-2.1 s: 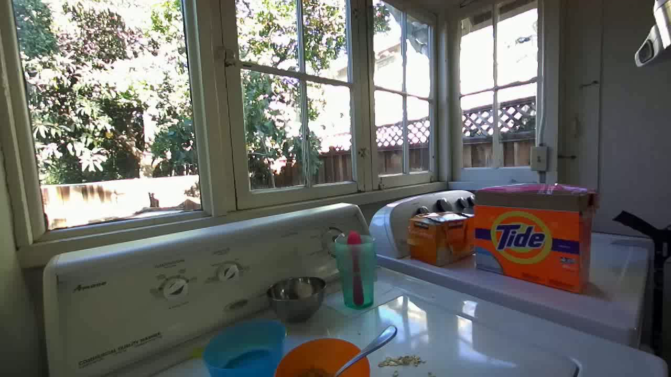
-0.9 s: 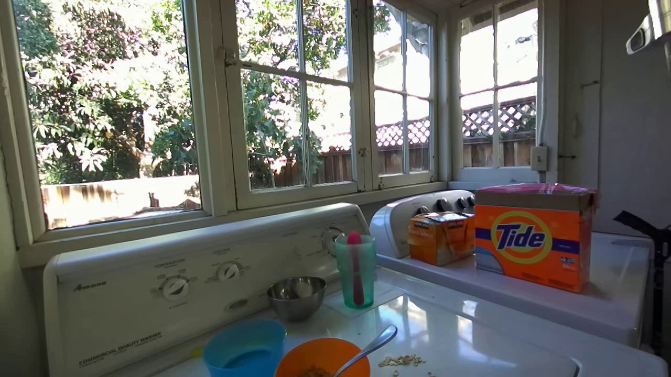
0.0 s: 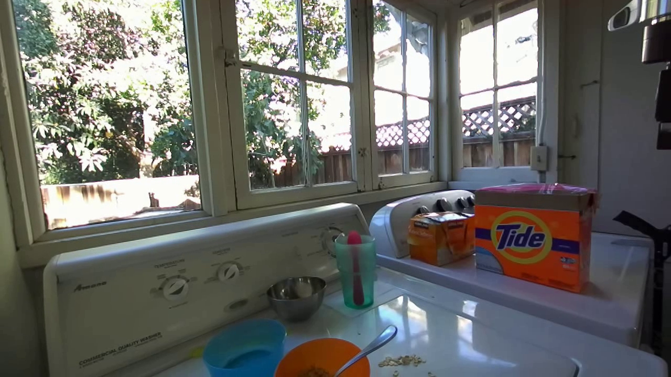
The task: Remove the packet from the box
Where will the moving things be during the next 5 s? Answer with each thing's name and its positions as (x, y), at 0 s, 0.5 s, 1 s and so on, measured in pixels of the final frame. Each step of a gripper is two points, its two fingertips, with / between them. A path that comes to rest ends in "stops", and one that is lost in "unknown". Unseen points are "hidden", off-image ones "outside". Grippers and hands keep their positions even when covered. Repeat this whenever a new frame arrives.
gripper: outside/(669, 149) (621, 136)/(616, 146) (586, 149)/(575, 153) (580, 155)/(567, 160) (578, 167)/(559, 168) (568, 181)/(548, 179) (561, 188)/(540, 184) (559, 191)/(536, 185) (550, 195)/(530, 190) (543, 199)/(527, 195) (536, 200)/(534, 200)

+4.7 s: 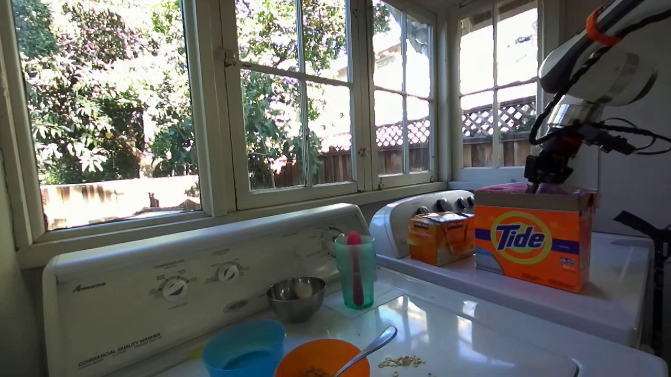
clear Ziploc bag with powder and blue scoop: (534, 231) (533, 230) (528, 207) (516, 149) (499, 93) (500, 89) (503, 161) (515, 167) (517, 151) (487, 126) (481, 120)
orange Tide box: (534, 240) (534, 240) (534, 240) (529, 238) (526, 238) (526, 238) (526, 237) (524, 234) (525, 228) (525, 235) (525, 238)
gripper: (539, 200)/(530, 198) (536, 199)/(535, 199) (526, 175)/(525, 175) (514, 123)/(513, 123) (497, 50)/(497, 50) (495, 50)/(494, 49) (509, 133)/(509, 133) (522, 141)/(522, 141) (518, 114)/(517, 113) (488, 89)/(488, 89) (473, 80)/(473, 80)

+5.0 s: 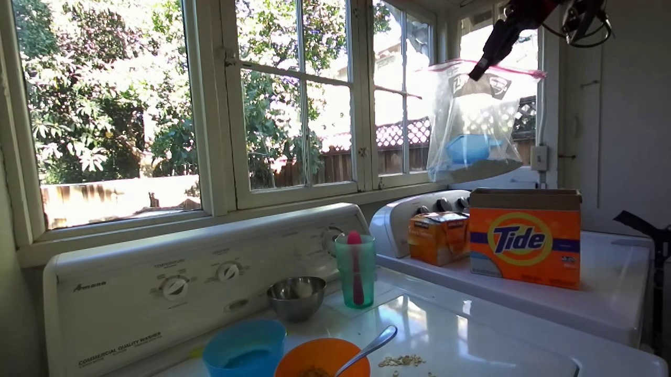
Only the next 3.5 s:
clear Ziploc bag with powder and blue scoop: (481, 120) (498, 160) (518, 197) (515, 223) (520, 256) (517, 276) (514, 284) (513, 284)
gripper: (473, 80)/(473, 80) (498, 113)/(498, 113) (514, 147)/(514, 146) (509, 168)/(509, 168) (517, 201)/(518, 200) (508, 226)/(509, 226) (518, 245)/(525, 242) (496, 223)/(519, 211)

